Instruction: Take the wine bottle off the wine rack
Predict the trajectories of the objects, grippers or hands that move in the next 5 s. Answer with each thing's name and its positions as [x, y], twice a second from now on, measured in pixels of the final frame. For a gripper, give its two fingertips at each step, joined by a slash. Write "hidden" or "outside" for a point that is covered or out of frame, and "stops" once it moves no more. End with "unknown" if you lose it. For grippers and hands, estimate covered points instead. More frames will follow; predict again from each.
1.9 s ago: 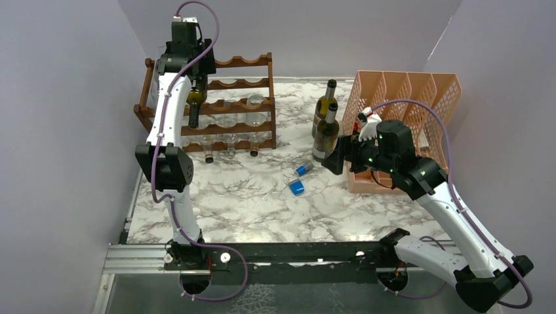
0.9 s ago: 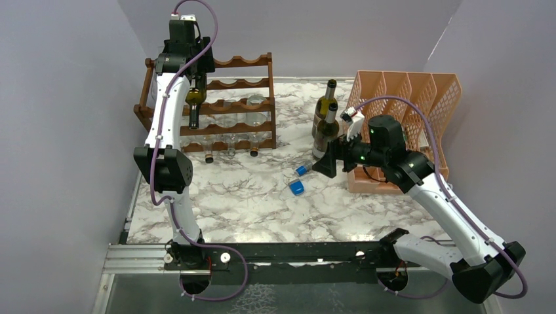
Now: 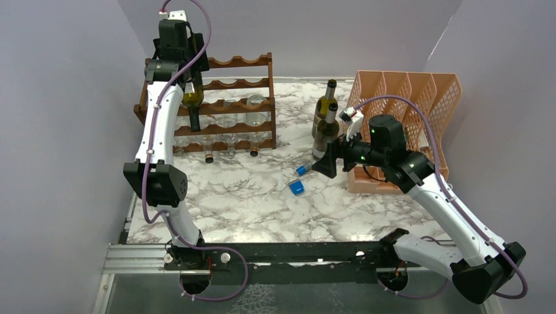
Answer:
green wine bottle: [193, 81] [189, 84] [189, 85] [186, 92] [200, 100] [217, 117] [225, 126] [229, 134] [230, 141] [229, 152] [234, 164]
robot's left gripper: [176, 65]/[201, 62] [171, 70]/[196, 66] [170, 72]/[195, 68] [163, 78]/[190, 73] [184, 83]/[209, 81] [209, 103]/[230, 102] [220, 113]/[237, 111] [224, 119]/[240, 118] [227, 125]/[243, 123] [227, 134]/[242, 131] [222, 149]/[241, 146]
robot's right gripper: [313, 166]/[330, 154] [312, 166]/[329, 154] [311, 166]/[328, 153] [302, 167]/[316, 150] [276, 171]/[286, 143] [258, 172]/[250, 147] [243, 167]/[232, 162] [240, 177]/[228, 175] [231, 178]/[223, 177] [222, 189]/[218, 189] [219, 205]/[215, 203]

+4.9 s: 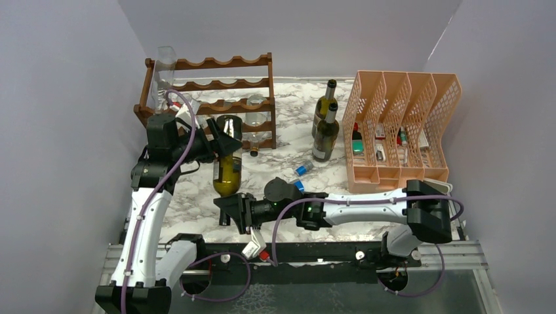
green wine bottle: [228, 164] [260, 165] [291, 167] [320, 165] [326, 160] [325, 156] stops
small blue and grey cylinder: [304, 169] [304, 169] [304, 169] [304, 169] [304, 169] [303, 168] [302, 166] [300, 163] [296, 160] [293, 158] [289, 155]
robot's left gripper: [225, 147]/[241, 143] [207, 151]/[230, 148] [200, 150]/[225, 148] [201, 146]/[225, 143] [202, 146]/[226, 142] [202, 146]/[226, 142] [201, 146]/[225, 143] [202, 146]/[226, 143] [201, 141]/[225, 138] [187, 109]/[215, 105] [166, 70]/[197, 64]
robot's right gripper: [218, 203]/[214, 202] [234, 211]/[231, 204] [257, 173]/[262, 163] [312, 137]/[320, 132] [320, 134]/[328, 132] [326, 131]/[334, 129] [326, 131]/[334, 128] [318, 132]/[341, 125] [325, 136]/[352, 127] [335, 155]/[361, 146] [335, 157]/[358, 152]

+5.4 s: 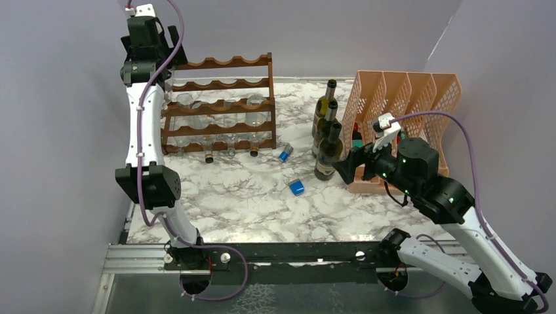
tall clear glass bottle: [163, 80] [163, 80] [163, 80] [163, 80] [165, 80] [171, 82] [189, 92] [223, 120] [248, 161] [247, 172] [246, 176]
small blue and grey cylinder: [286, 153] [290, 155] [294, 159] [296, 160] [295, 159] [291, 157] [289, 155] [290, 156] stops
robot's left gripper: [147, 61]/[176, 55] [146, 65]/[172, 57] [156, 70]/[173, 65] [159, 73]/[175, 68] [159, 71]/[174, 66] [159, 64]/[174, 58] [179, 76]/[191, 68] [234, 108]/[242, 104] [251, 146]/[257, 141] [249, 162]/[251, 152] [249, 165]/[248, 154]
robot's right gripper: [334, 162]/[358, 150] [332, 172]/[352, 153] [333, 172]/[352, 152] [333, 172]/[352, 152] [331, 171]/[350, 151] [328, 169]/[347, 150] [325, 170]/[343, 150] [319, 179]/[332, 149] [285, 190]/[286, 155] [262, 200]/[257, 175] [241, 191]/[242, 171]

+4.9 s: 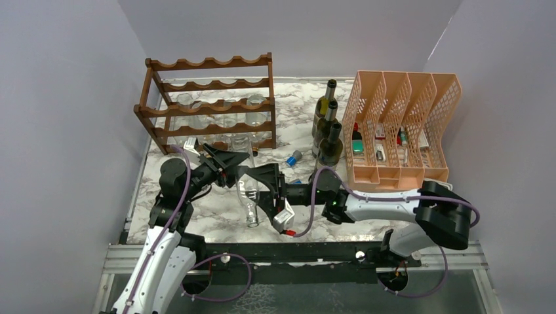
tall clear glass bottle: [246, 176] [245, 176] [245, 175] [271, 178] [297, 181] [321, 183] [325, 182] [329, 181] stops
robot's left gripper: [249, 165]/[248, 153] [249, 165]/[248, 153] [248, 170]/[247, 151] [235, 169]/[244, 153] [224, 164]/[240, 151] [224, 164]/[240, 152] [224, 164]/[240, 151] [224, 163]/[240, 150] [225, 162]/[240, 149] [226, 164]/[242, 152] [229, 170]/[247, 160]
robot's right gripper: [245, 194]/[244, 173] [237, 184]/[238, 170] [236, 183]/[237, 170] [256, 185]/[259, 165] [292, 204]/[299, 186] [312, 188]/[325, 177] [321, 176]/[337, 171] [321, 178]/[339, 172] [320, 176]/[345, 170] [331, 175]/[355, 171] [346, 167]/[370, 155]

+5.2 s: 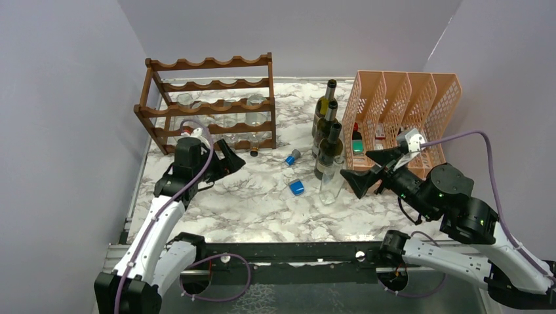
small clear glass bottle: [228, 128] [228, 128] [228, 128] [228, 128] [228, 128] [228, 131] [230, 141] [234, 152] [239, 161] [244, 169] [247, 171]
robot's left gripper: [226, 169]/[244, 162] [221, 155]/[240, 150] [223, 149]/[240, 143] [226, 152]/[240, 146] [229, 149]/[235, 146] [225, 155]/[232, 152] [226, 166]/[232, 163] [224, 176]/[231, 173] [225, 186]/[231, 184] [228, 193]/[235, 191] [229, 192]/[237, 190]
robot's right gripper: [341, 169]/[365, 151] [319, 168]/[341, 144] [325, 178]/[347, 156] [337, 173]/[365, 158] [345, 161]/[377, 152] [337, 170]/[364, 154] [291, 183]/[303, 154] [261, 191]/[264, 159] [248, 200]/[249, 170] [239, 195]/[241, 166] [239, 190]/[240, 169]

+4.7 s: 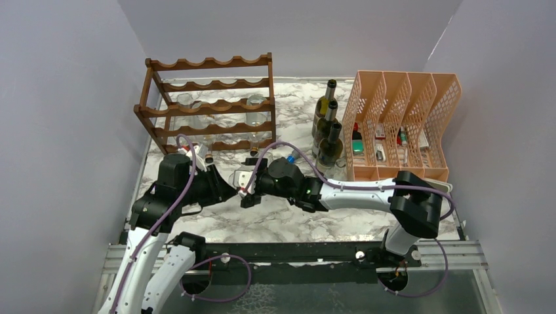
small clear glass bottle: [246, 171] [248, 172] [258, 166] [270, 160] [278, 158] stops
robot's left gripper: [230, 193]/[236, 192] [222, 187]/[242, 183] [196, 169]/[221, 164] [193, 171]/[218, 165] [193, 173]/[218, 167] [196, 175]/[220, 168] [198, 175]/[221, 168] [202, 178]/[226, 170] [202, 166]/[226, 158] [168, 170]/[184, 151] [175, 167]/[184, 150]
robot's right gripper: [238, 192]/[240, 165] [240, 189]/[241, 172] [245, 179]/[252, 164] [261, 154]/[275, 145] [268, 149]/[282, 142] [268, 152]/[284, 144] [267, 154]/[291, 140] [281, 156]/[302, 136] [310, 169]/[330, 149] [322, 167]/[345, 153] [335, 173]/[355, 152]

